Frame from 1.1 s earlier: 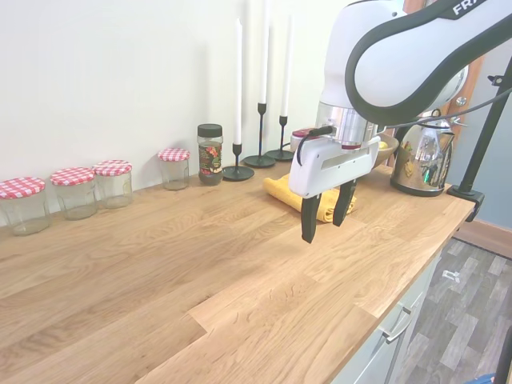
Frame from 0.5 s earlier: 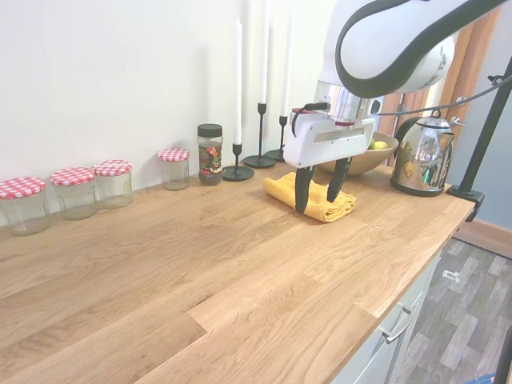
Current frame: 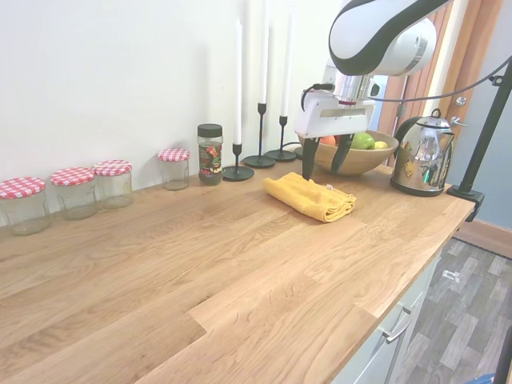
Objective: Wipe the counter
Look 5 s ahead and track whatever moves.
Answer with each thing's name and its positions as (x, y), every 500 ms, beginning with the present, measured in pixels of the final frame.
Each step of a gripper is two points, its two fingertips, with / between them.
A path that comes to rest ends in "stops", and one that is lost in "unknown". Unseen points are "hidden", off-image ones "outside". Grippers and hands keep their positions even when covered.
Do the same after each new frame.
folded yellow cloth: (310, 198) (310, 198) (310, 198) (310, 198) (310, 198) (309, 198) (304, 198) (295, 200) (268, 209) (221, 234) (191, 258)
robot gripper: (306, 179)/(334, 172) (314, 172)/(338, 168) (313, 186)/(338, 182) (314, 198)/(340, 194) (314, 198)/(337, 193) (315, 198)/(332, 192) (312, 199)/(323, 192) (303, 201)/(313, 193) (278, 210)/(287, 200) (234, 233)/(242, 220) (206, 254)/(214, 239)

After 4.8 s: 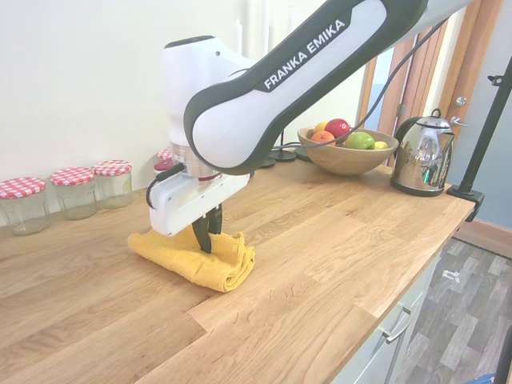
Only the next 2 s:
folded yellow cloth: (193, 256) (194, 258) (253, 220) (296, 202) (313, 197)
robot gripper: (207, 253)/(215, 238) (209, 254)/(218, 239) (265, 221)/(274, 209) (306, 203)/(315, 194) (321, 199)/(331, 190)

